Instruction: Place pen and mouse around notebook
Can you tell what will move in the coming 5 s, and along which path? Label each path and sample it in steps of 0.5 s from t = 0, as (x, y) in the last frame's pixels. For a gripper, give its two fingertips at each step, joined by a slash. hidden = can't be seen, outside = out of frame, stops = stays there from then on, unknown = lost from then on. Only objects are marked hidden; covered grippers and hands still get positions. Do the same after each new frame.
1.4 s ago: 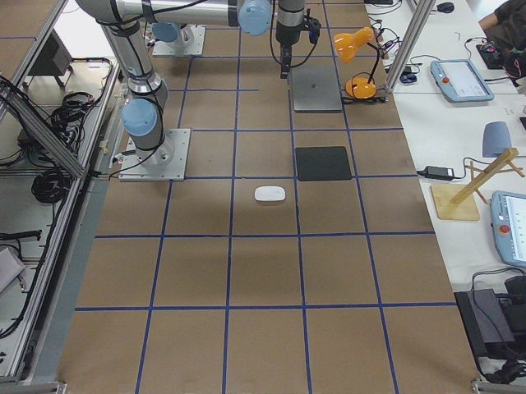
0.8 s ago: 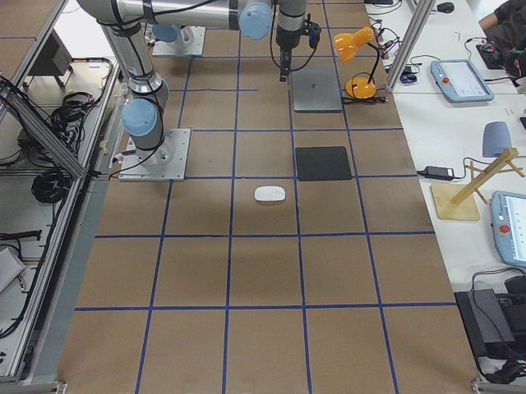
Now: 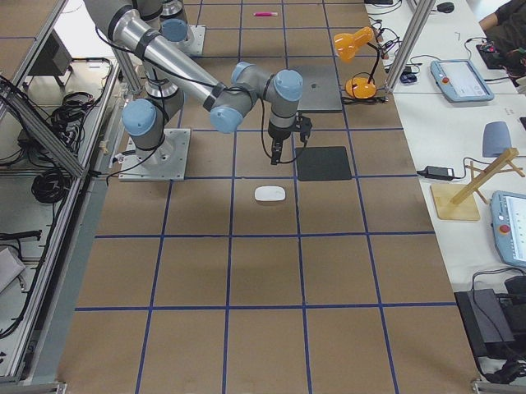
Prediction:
white computer mouse: (270, 194) (270, 194) (270, 194) (270, 194) (284, 182) (299, 170) (314, 159) (318, 163) stops
pink pen: (265, 14) (265, 14) (265, 14) (265, 14) (266, 17) (267, 21) (268, 27) (265, 55) (263, 71) (261, 87) (261, 89)
left gripper: outside outside outside (265, 17)/(265, 12) (267, 20)/(266, 15) (269, 23)/(267, 18) (270, 29)/(267, 25) (269, 54)/(263, 53) (267, 70)/(261, 69) (266, 85)/(259, 84) (271, 85)/(256, 82)
right gripper: (274, 164)/(275, 154) (273, 177)/(274, 165) (273, 190)/(273, 177) (272, 203)/(273, 189) (287, 192)/(287, 178) (302, 178)/(303, 165) (317, 166)/(317, 154) (321, 171)/(321, 157) (325, 153)/(325, 140) (328, 134)/(328, 123) (319, 104)/(318, 93)

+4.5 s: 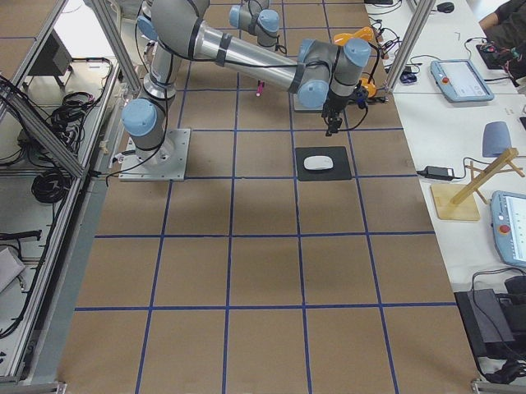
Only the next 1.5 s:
right gripper: (329, 135)/(328, 124) (319, 105)/(318, 94) (308, 91)/(307, 81) (298, 82)/(298, 73)

